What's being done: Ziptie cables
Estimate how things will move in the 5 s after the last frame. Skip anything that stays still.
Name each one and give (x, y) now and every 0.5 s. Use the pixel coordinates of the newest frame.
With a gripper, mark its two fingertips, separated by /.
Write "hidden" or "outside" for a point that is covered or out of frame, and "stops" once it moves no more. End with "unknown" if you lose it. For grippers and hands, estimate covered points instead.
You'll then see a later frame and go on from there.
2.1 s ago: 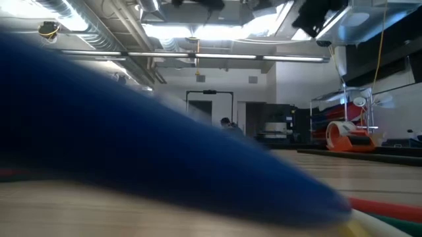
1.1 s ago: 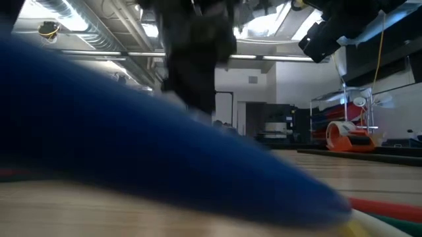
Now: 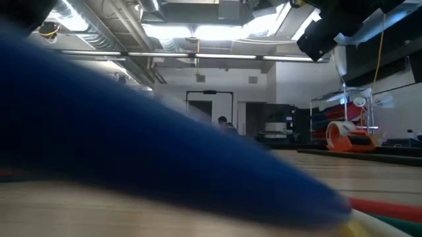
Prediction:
multicolored cable bundle: (165, 151) (165, 159) (165, 172) (277, 148) (304, 115) (311, 109) (313, 112) (319, 119) (345, 127) (349, 129) (353, 131)
black zip tie: hidden hidden hidden (207, 157) (207, 157) (207, 157) (207, 157) (207, 157) (209, 157) (217, 157) (225, 157)
robot's left gripper: outside outside outside (143, 41)/(143, 40) (220, 37)/(221, 36) (233, 36)/(233, 36) (240, 31)/(241, 31) (237, 39)/(242, 32) (213, 104)/(223, 99) (214, 153)/(222, 151) (221, 168)/(224, 169)
robot's right gripper: (314, 34)/(303, 48) (313, 36)/(302, 49) (312, 37)/(302, 50) outside/(298, 10) outside (274, 16)/(260, 36) (252, 46)/(243, 54) (270, 66)/(269, 67) (313, 99)/(313, 99) (321, 107)/(321, 108) (320, 107)/(320, 107)

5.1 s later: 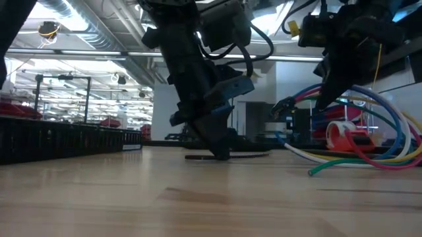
multicolored cable bundle: (354, 131) (353, 109) (333, 95) (311, 85) (305, 83) (310, 102) (312, 119) (312, 134) (311, 138) (311, 138) (308, 135)
black zip tie: (226, 157) (244, 50) hidden hidden hidden (285, 23) (279, 57) (259, 105) (254, 134) (258, 137) (256, 134)
robot's left gripper: (223, 168)/(224, 168) (261, 45)/(261, 45) outside outside outside outside (277, 59)/(277, 59) (257, 99)/(257, 99) (240, 126)/(243, 120) (246, 148)/(256, 139) (263, 160)/(267, 158)
robot's right gripper: (321, 107)/(320, 108) (323, 55)/(322, 55) (302, 22)/(302, 23) (283, 10)/(283, 10) (277, 8)/(277, 9) (276, 35)/(276, 36) (277, 77)/(277, 77) (268, 116)/(266, 117) (271, 122)/(267, 122) (270, 121)/(267, 122) (271, 110)/(266, 112)

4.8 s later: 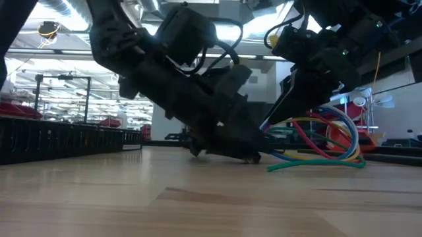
multicolored cable bundle: (311, 138) (303, 130) (296, 118) (295, 117) (293, 118) (291, 122) (291, 123) (291, 126) (287, 130) (276, 137) (274, 137)
black zip tie: (260, 138) (249, 127) (237, 112) (240, 106) (236, 104) (227, 106) (222, 108) (221, 111) (223, 117) (228, 128) (227, 128)
robot's left gripper: (261, 162)/(272, 154) (240, 140)/(242, 138) (236, 116)/(238, 115) (238, 114)/(240, 112) (234, 117)/(236, 115) (213, 133)/(214, 132) (216, 130)/(218, 129) (213, 134)/(215, 134) (212, 134)/(214, 133) (192, 96)/(198, 87) (217, 120)/(230, 109)
robot's right gripper: (270, 121)/(267, 122) (266, 76)/(264, 84) (237, 90)/(241, 109) (219, 104)/(225, 122) (215, 102)/(215, 103) (231, 97)/(231, 97) (237, 109)/(239, 119) (243, 142)/(237, 138) (236, 136)/(236, 136) (232, 123)/(232, 123) (230, 119)/(230, 119)

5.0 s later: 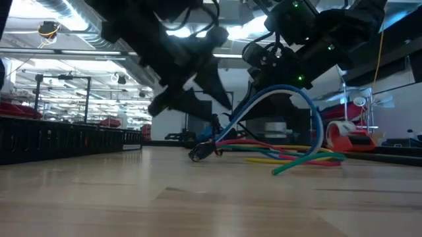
multicolored cable bundle: (274, 137) (273, 137) (265, 139) (252, 143) (259, 139) (266, 137) (260, 142) (260, 142) (260, 144) (260, 147) (262, 149)
black zip tie: (227, 128) (226, 128) (221, 129) (202, 132) (210, 114) (224, 90) (229, 87) (228, 90) (225, 103) (223, 113) (222, 120)
robot's left gripper: (217, 120)/(230, 109) (217, 126)/(225, 120) (221, 135)/(221, 135) (199, 151)/(199, 151) (217, 109)/(217, 109) (242, 73)/(242, 73) (241, 78)/(241, 78) (240, 79)/(240, 79) (237, 99)/(237, 98) (237, 103)/(237, 103) (238, 104)/(238, 104)
robot's right gripper: (230, 119)/(230, 119) (230, 119)/(230, 119) (224, 112)/(224, 112) (236, 91)/(236, 91) (251, 70)/(251, 75) (247, 69)/(245, 78) (239, 78)/(243, 88) (227, 78)/(231, 89) (227, 100)/(233, 108) (226, 104)/(233, 111) (221, 118)/(221, 118)

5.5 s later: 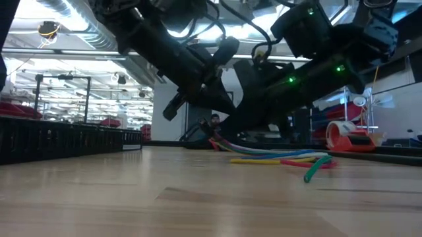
black zip tie: (221, 126) (222, 131) (223, 136) (224, 140) (224, 140) (221, 139) (220, 138) (223, 135) (228, 130) (231, 124) (230, 120)
robot's left gripper: (237, 107)/(237, 107) (233, 112)/(237, 108) (233, 114)/(239, 109) (234, 112)/(234, 112) (230, 116)/(236, 112) (233, 114)/(233, 114) (237, 110)/(237, 110) (238, 108)/(238, 108) (239, 106)/(239, 106) (241, 62)/(241, 62) (220, 75)/(222, 73)
robot's right gripper: (225, 136)/(225, 136) (227, 142)/(227, 142) (227, 141)/(227, 141) (226, 140)/(227, 141) (226, 140)/(227, 140) (225, 138)/(229, 141) (225, 122)/(233, 128) (221, 124)/(228, 131) (225, 133)/(225, 134) (233, 167)/(233, 167) (232, 154)/(232, 155)

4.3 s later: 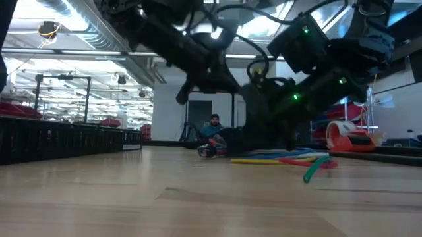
black zip tie: (231, 127) (231, 118) (229, 121) (230, 123) (231, 125) (232, 116) (231, 109) (230, 110) stops
robot's left gripper: (242, 88)/(242, 88) (233, 63)/(233, 63) (195, 93)/(201, 85) (227, 120)/(235, 113) (232, 136)/(241, 131) (242, 107)/(242, 107) (231, 58)/(231, 58) (208, 72)/(214, 66) (217, 102)/(225, 96) (228, 109)/(237, 104) (230, 107)/(239, 101)
robot's right gripper: (230, 156)/(231, 156) (231, 155)/(231, 155) (232, 155)/(232, 155) (231, 154)/(232, 154) (231, 153)/(231, 153) (228, 138)/(228, 139) (229, 152)/(229, 152) (227, 131)/(227, 131) (226, 123)/(226, 123) stops

